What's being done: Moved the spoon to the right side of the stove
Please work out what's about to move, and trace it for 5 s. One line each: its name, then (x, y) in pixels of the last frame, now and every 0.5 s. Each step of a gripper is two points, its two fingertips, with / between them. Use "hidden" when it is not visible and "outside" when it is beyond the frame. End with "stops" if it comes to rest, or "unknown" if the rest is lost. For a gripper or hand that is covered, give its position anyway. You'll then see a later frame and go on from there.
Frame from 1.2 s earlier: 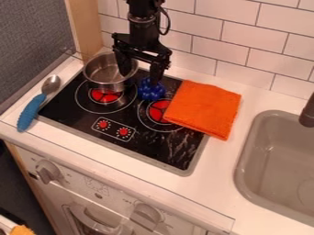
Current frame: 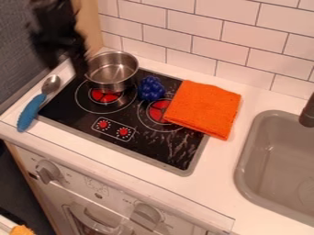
spoon with blue handle: (38, 103) (38, 103) (38, 103) (47, 106) (61, 108) (151, 105) (200, 90) (215, 85) (204, 96) (190, 110) (175, 123)
black robot gripper: (52, 68)/(82, 78) (23, 94)/(51, 102) (23, 104)/(44, 110) (38, 106)/(54, 111) (55, 108)/(72, 113) (145, 101)/(161, 106) (192, 89)/(208, 95) (207, 85)/(223, 91) (194, 91)/(212, 98) (178, 98)/(198, 105) (162, 105)/(184, 113)

